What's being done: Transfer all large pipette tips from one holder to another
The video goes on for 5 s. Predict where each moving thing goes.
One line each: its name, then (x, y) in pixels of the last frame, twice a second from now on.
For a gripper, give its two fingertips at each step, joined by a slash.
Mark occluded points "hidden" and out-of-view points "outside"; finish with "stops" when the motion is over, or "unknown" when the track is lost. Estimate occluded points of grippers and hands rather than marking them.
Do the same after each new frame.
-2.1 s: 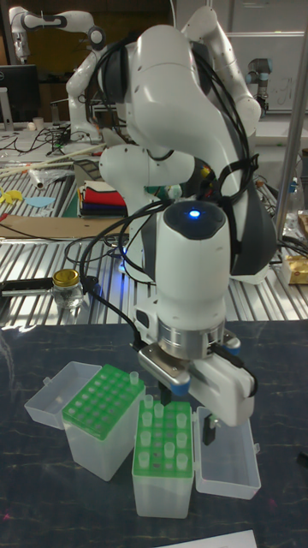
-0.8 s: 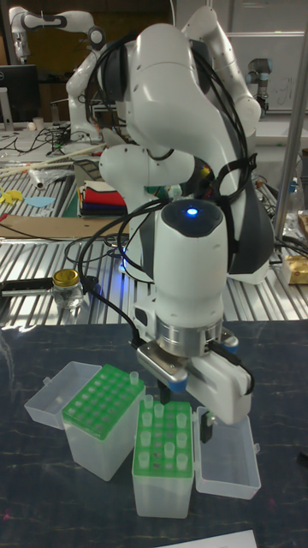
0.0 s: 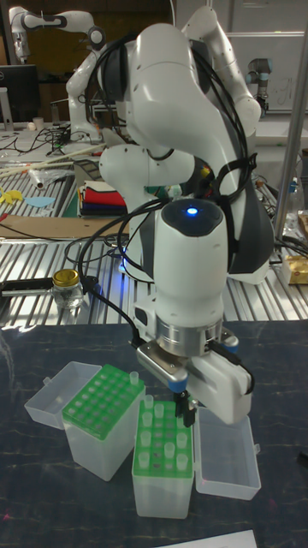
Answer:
large translucent pipette tip: (180, 441) (180, 440) (180, 438) (181, 425) (181, 408) (182, 395) (182, 384) (180, 378) (174, 370) (164, 362) (154, 357)
robot gripper: (179, 416)/(188, 425) (179, 414)/(188, 423) (179, 412)/(188, 422) (180, 397)/(190, 407) (180, 379)/(191, 387) (180, 364)/(191, 372) (181, 351)/(191, 359) (177, 342)/(188, 350) (171, 334)/(182, 341) (159, 327)/(171, 333) (149, 322)/(161, 328)

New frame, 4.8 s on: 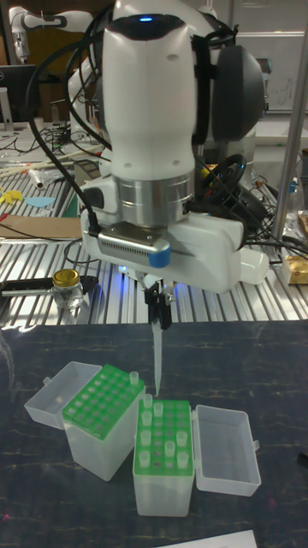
large translucent pipette tip: (158, 357) (148, 356) (139, 354) (131, 354) (127, 356) (122, 358) (123, 359) (123, 360) (123, 361) (123, 368) (123, 374)
robot gripper: (153, 323)/(165, 328) (143, 322)/(155, 327) (133, 322)/(145, 325) (125, 322)/(138, 325) (121, 325)/(133, 327) (116, 327)/(128, 329) (116, 328)/(129, 330) (116, 329)/(129, 331) (116, 331)/(129, 333) (115, 338)/(127, 341) (117, 346)/(129, 348)

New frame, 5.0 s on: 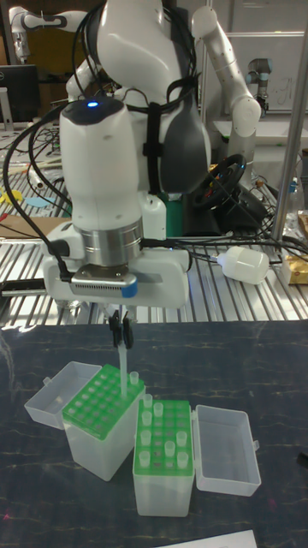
large translucent pipette tip: (123, 374) (121, 378) (121, 378) (123, 397) (126, 412) stops
robot gripper: (117, 346)/(129, 348) (115, 349)/(127, 351) (115, 349)/(127, 352) (103, 347)/(139, 353) (93, 345)/(149, 354) (93, 345)/(150, 354) (101, 350)/(158, 361) (109, 355)/(167, 367) (117, 360)/(175, 374) (125, 365)/(184, 381) (133, 370)/(193, 387)

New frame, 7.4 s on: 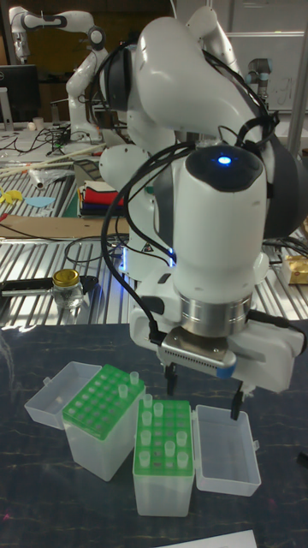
robot gripper: (171, 394)/(234, 418) (165, 406)/(228, 427) (162, 416)/(225, 436) (162, 423)/(225, 442) (161, 427)/(222, 446) (159, 430)/(219, 449) (158, 431)/(218, 450) (157, 432)/(216, 451) (159, 433)/(213, 451) (162, 434)/(210, 452) (165, 436)/(206, 451)

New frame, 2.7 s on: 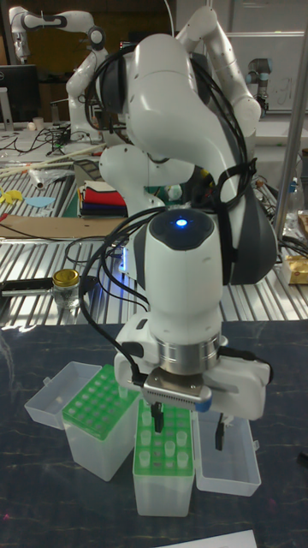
large translucent pipette tip: (180, 458) (180, 458) (180, 458) (180, 458) (180, 458) (181, 458) (182, 458) (183, 458) (182, 449) (181, 440) (180, 431)
robot gripper: (159, 431)/(219, 449) (157, 431)/(217, 450) (158, 432)/(214, 451) (160, 434)/(212, 451) (163, 435)/(209, 452) (167, 437)/(204, 450) (173, 439)/(197, 448) (179, 441)/(191, 445) (178, 431)/(190, 435) (177, 420)/(190, 425) (176, 410)/(189, 414)

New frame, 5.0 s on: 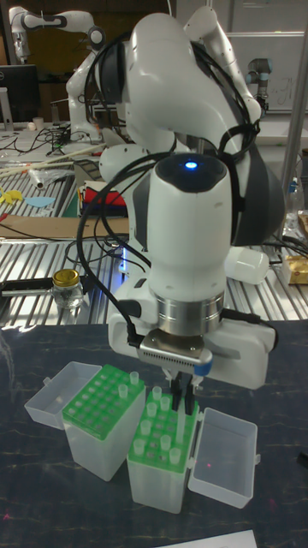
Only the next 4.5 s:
large translucent pipette tip: (180, 431) (180, 418) (178, 406) (175, 394) (172, 382) (160, 378) (150, 376) (138, 377) (125, 378) (115, 379)
robot gripper: (176, 410)/(189, 414) (175, 395)/(189, 400) (173, 382)/(187, 387) (170, 369)/(184, 373) (166, 356)/(180, 360) (154, 353)/(169, 356) (145, 351)/(160, 353) (132, 354)/(147, 354) (119, 356)/(133, 355) (108, 357)/(123, 356)

